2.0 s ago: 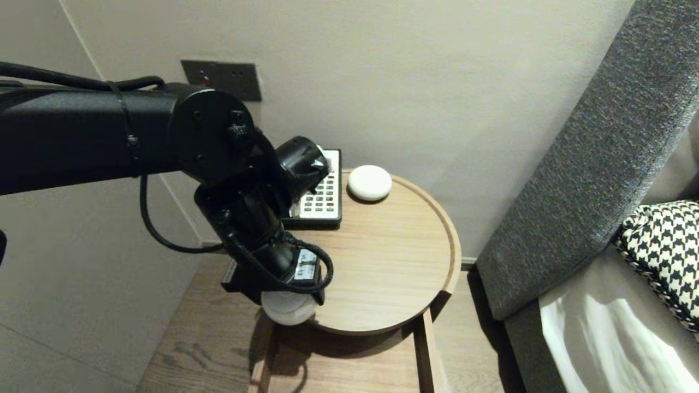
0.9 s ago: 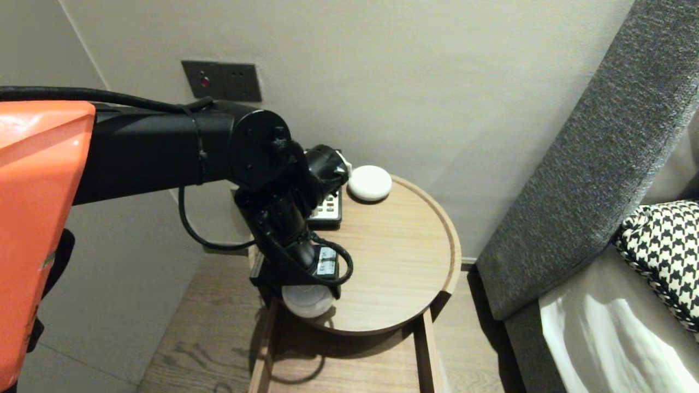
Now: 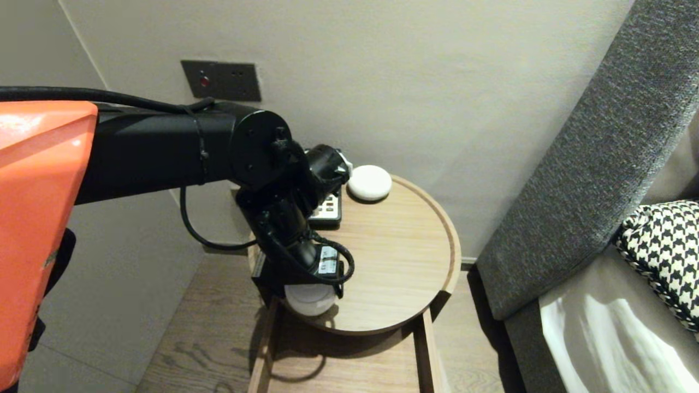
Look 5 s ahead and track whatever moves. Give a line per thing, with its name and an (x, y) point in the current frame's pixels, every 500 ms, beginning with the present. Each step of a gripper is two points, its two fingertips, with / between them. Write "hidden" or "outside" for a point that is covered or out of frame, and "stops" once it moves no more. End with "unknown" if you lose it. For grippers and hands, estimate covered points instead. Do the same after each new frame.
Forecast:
robot's left gripper: (288, 296)/(342, 295) (284, 287)/(346, 285) (240, 272)/(315, 265) (158, 327)/(191, 331) outside outside outside outside outside outside outside

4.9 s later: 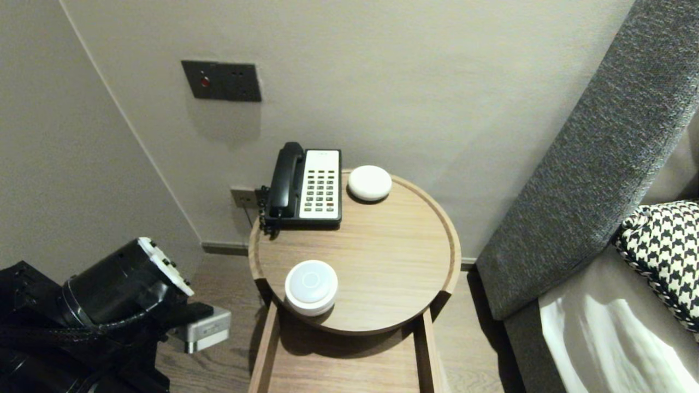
wooden drawer with curved front: (348, 377) (348, 377) (348, 377) (348, 377) (348, 374) (348, 370) (348, 367) (349, 355) (349, 338) (350, 327) (351, 315)
robot's left gripper: outside outside outside outside outside outside outside outside (278, 380)/(279, 381) (280, 359)/(281, 359) (283, 341)/(284, 341)

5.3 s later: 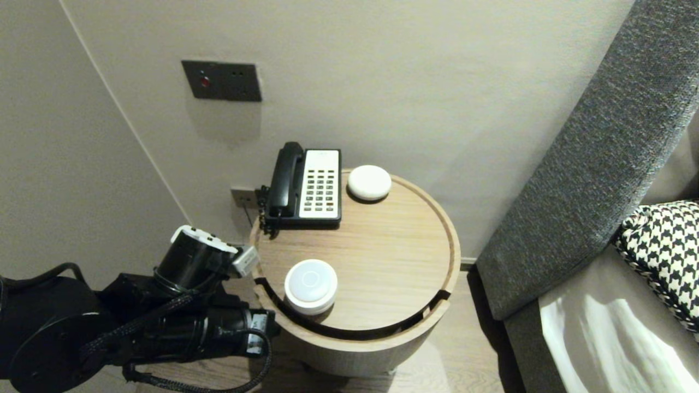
robot's left gripper: (281, 332)/(282, 332) (281, 324)/(282, 324) (280, 324)/(281, 324) (262, 352)/(263, 352) (216, 340)/(217, 340) (154, 300)/(155, 300) (74, 310)/(75, 309) (3, 367)/(4, 367) outside outside outside

